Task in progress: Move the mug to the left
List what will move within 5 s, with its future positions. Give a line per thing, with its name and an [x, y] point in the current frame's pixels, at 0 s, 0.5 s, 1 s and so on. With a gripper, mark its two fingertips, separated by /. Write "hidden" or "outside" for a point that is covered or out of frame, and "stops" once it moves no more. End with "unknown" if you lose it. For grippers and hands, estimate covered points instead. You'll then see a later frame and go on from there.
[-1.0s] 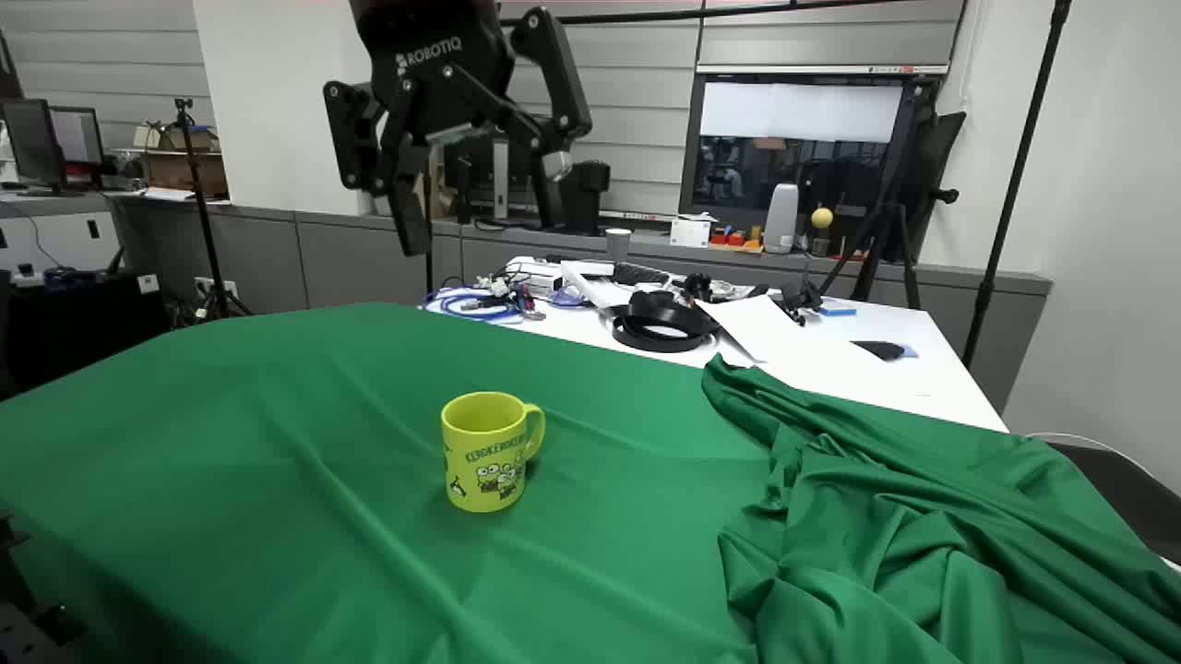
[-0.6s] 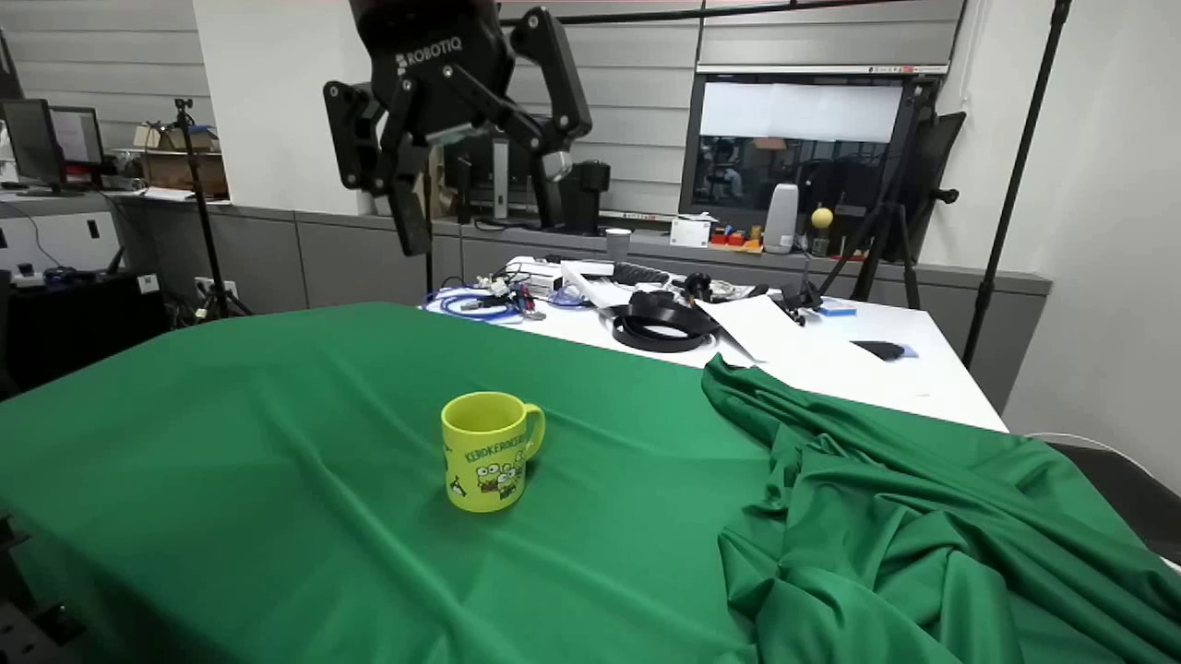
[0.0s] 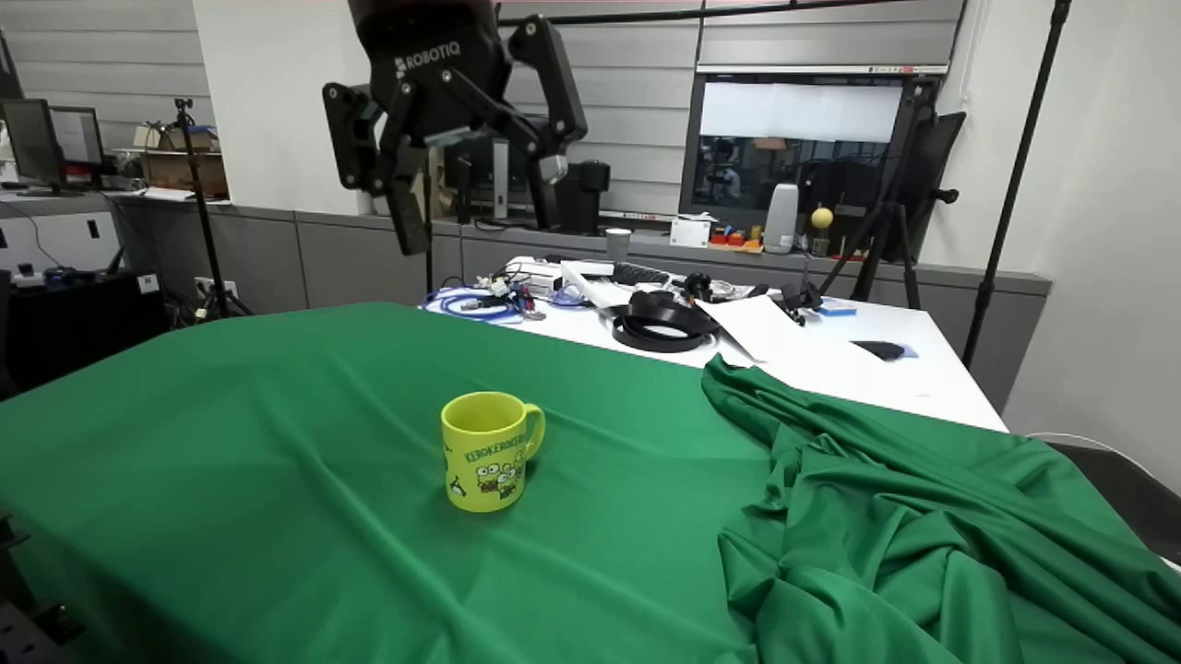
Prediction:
yellow-green cartoon mug: [487, 450] [487, 450] [487, 450] [487, 450] [487, 450] [487, 450] [487, 450] [489, 450] [484, 436] [472, 391] [456, 369]
black Robotiq gripper: [415, 253]/[550, 229] [374, 262]/[488, 255] [336, 284]/[445, 284] [384, 302]/[479, 302] [384, 374]/[476, 376] [407, 409]/[495, 413] [428, 434]/[497, 433] [443, 441]/[471, 439] [440, 433]/[451, 431] [430, 389]/[441, 387] [415, 367]/[424, 365]

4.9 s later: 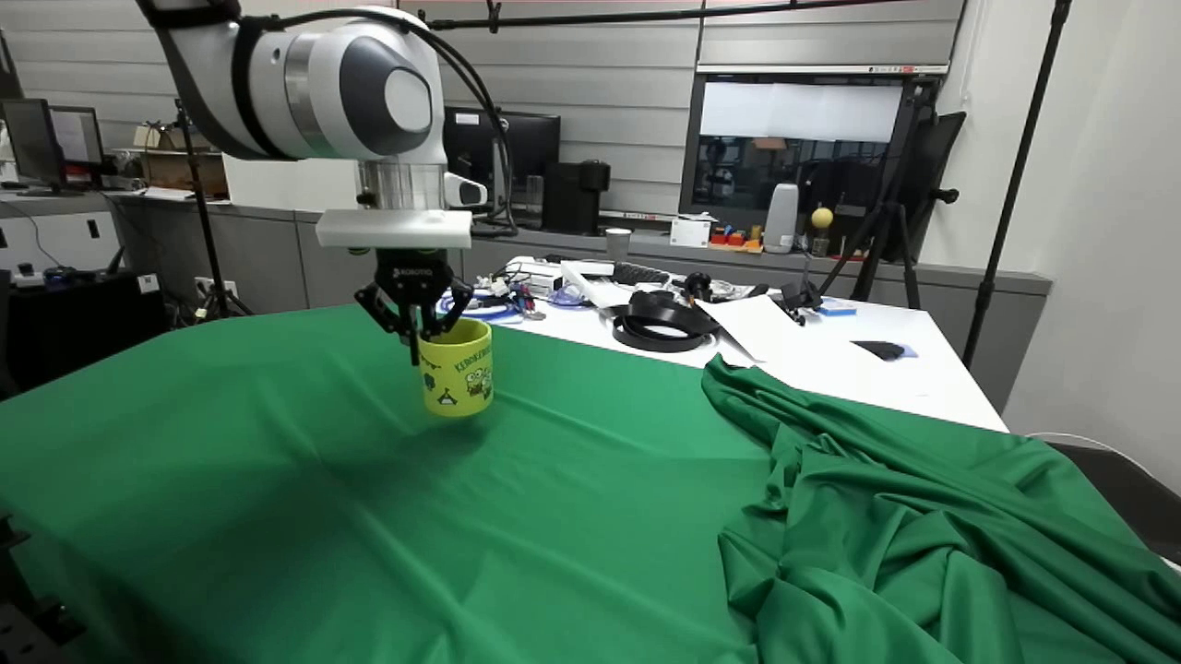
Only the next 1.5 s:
yellow-green cartoon mug: [456, 367] [454, 384] [455, 400] [456, 402]
black Robotiq gripper: [415, 365]/[424, 363] [415, 381]/[424, 379] [417, 390]/[434, 388] [410, 379]/[459, 377]

